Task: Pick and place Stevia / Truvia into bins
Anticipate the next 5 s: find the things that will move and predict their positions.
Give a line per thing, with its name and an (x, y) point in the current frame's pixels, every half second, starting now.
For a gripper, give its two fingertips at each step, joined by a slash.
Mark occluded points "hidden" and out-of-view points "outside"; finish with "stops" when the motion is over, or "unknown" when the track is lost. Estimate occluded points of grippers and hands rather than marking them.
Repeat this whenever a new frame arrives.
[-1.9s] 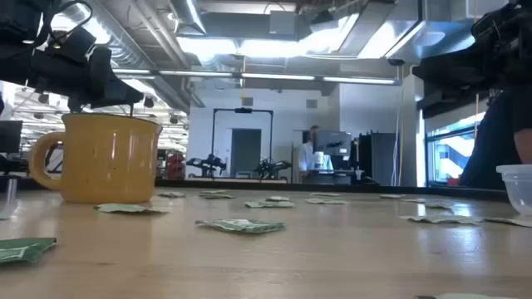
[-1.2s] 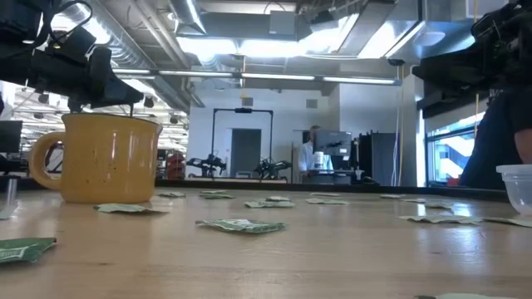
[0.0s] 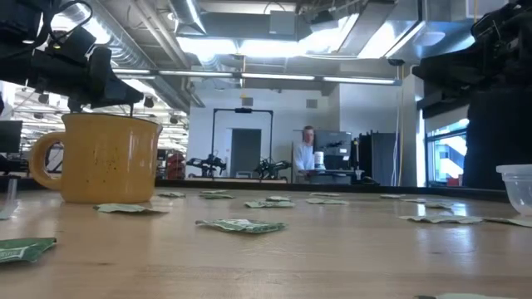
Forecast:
green sweetener packet: (392, 196) (392, 196) (392, 196) (392, 196) (392, 196) (391, 196) (397, 188) (430, 147) (498, 123) hidden hidden
robot's right gripper: (422, 62)/(414, 69) (416, 63)/(411, 70) (387, 82)/(392, 87) (392, 151)/(402, 151) (391, 186)/(401, 185) (394, 199)/(401, 198) (401, 194)/(401, 194) (424, 135)/(425, 135) (528, 129)/(528, 129) outside outside

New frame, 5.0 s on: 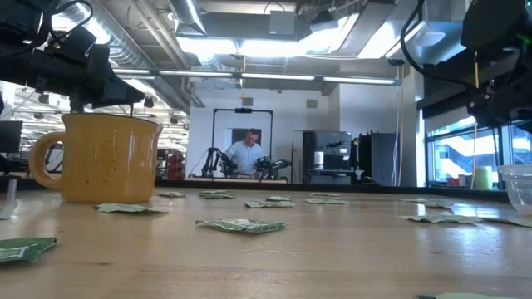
green sweetener packet: (416, 200) (416, 200) (416, 200) (416, 200) (416, 200) (416, 200) (416, 200) (415, 182) (481, 135) hidden hidden
robot's right gripper: outside (467, 131)/(476, 134) (425, 172)/(432, 170) (422, 197)/(428, 195) (429, 205)/(432, 203) (428, 205)/(431, 204) (430, 204)/(430, 204) (423, 182)/(423, 182) (494, 122)/(494, 122) outside outside

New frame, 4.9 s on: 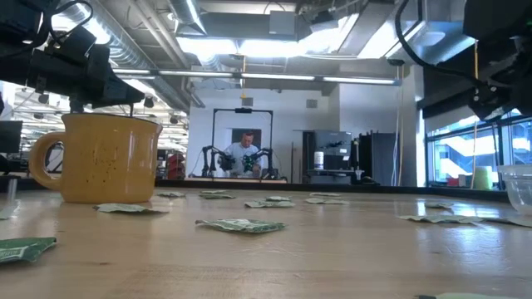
green sweetener packet: (439, 205) (439, 205) (439, 205) (439, 205) (438, 205) (435, 204) (431, 204) (430, 203) (428, 203) (435, 191) (447, 171)
robot's right gripper: outside (529, 150)/outside (430, 153)/(430, 155) (440, 201)/(439, 200) (443, 216)/(441, 215) (426, 202)/(425, 200) (433, 208)/(432, 206) (433, 208)/(433, 207) (427, 209)/(426, 207) stops

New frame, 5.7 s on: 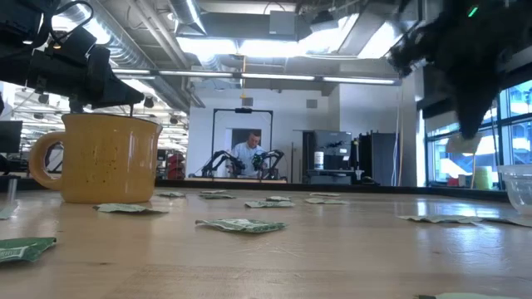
green sweetener packet: (510, 221) (510, 221) (510, 221) (510, 221) (510, 221) (510, 221) (506, 220) (497, 199) (480, 149) (497, 134) (514, 119)
robot's right gripper: (475, 135)/(475, 135) outside outside outside (517, 115)/(512, 124) outside outside outside (503, 144)/(503, 144) outside outside

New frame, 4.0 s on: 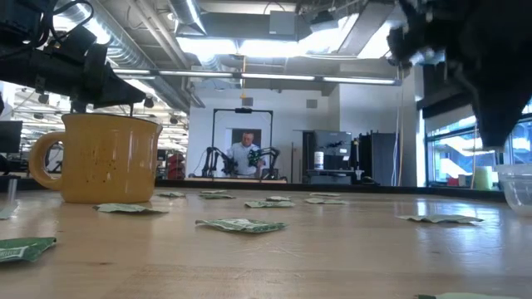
green sweetener packet: (480, 149) (497, 134) (514, 119) (520, 117) hidden hidden hidden hidden hidden hidden hidden
robot's right gripper: (503, 144)/(503, 144) outside outside outside outside outside outside outside outside outside outside

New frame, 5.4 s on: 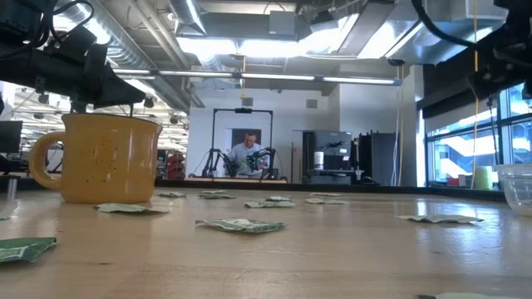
green sweetener packet: (441, 219) (441, 219) (441, 219) (440, 219) (440, 218) (440, 216) (471, 129) hidden hidden hidden hidden
robot's right gripper: outside outside (455, 134)/(448, 137) (471, 204)/(459, 202) (486, 236)/(473, 230) (480, 228)/(479, 228) outside outside outside outside (433, 73)/(433, 80)

